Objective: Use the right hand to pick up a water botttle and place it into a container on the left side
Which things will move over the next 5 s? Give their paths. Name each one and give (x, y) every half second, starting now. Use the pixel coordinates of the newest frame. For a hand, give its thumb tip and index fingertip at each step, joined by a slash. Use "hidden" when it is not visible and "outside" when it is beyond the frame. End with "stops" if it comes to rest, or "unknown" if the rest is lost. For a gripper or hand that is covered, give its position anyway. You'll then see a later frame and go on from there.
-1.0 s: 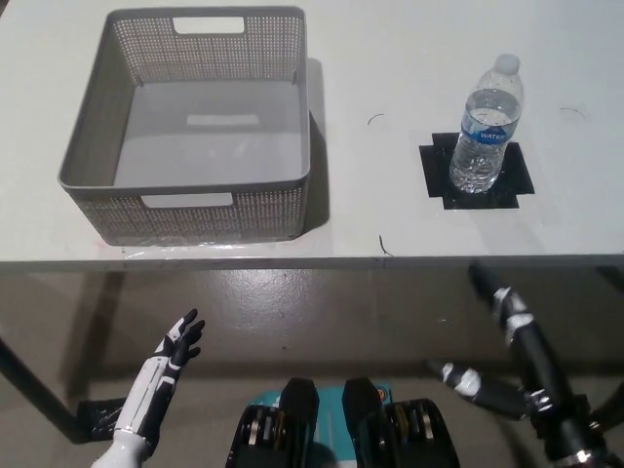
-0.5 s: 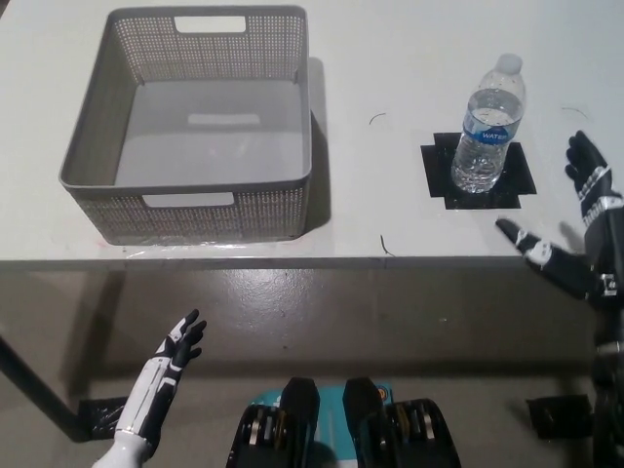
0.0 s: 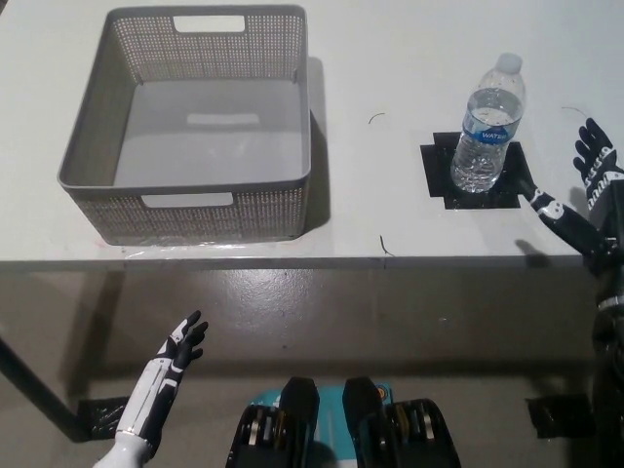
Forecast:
clear water bottle with blue label: (487, 130) (487, 130) (487, 127) (489, 108) (480, 85) (394, 31) (277, 29) (257, 76) (271, 123) stops
left robot hand: (201, 334)/(199, 312) (202, 336)/(200, 314) (203, 338)/(201, 316) (204, 335)/(202, 314) (205, 335)/(203, 313) (207, 338)/(205, 316) (209, 340)/(207, 318) (216, 334)/(215, 314) (228, 332)/(229, 310) (229, 335)/(230, 314) (227, 343)/(229, 322)
right robot hand: (519, 182)/(590, 120) (500, 161)/(566, 109) (475, 131)/(537, 88) (465, 86)/(519, 55) (463, 49)/(510, 28) outside (246, 2)/(281, 0) (215, 46)/(244, 0) (222, 97)/(257, 4) (246, 55)/(308, 0) (322, 169)/(366, 71)

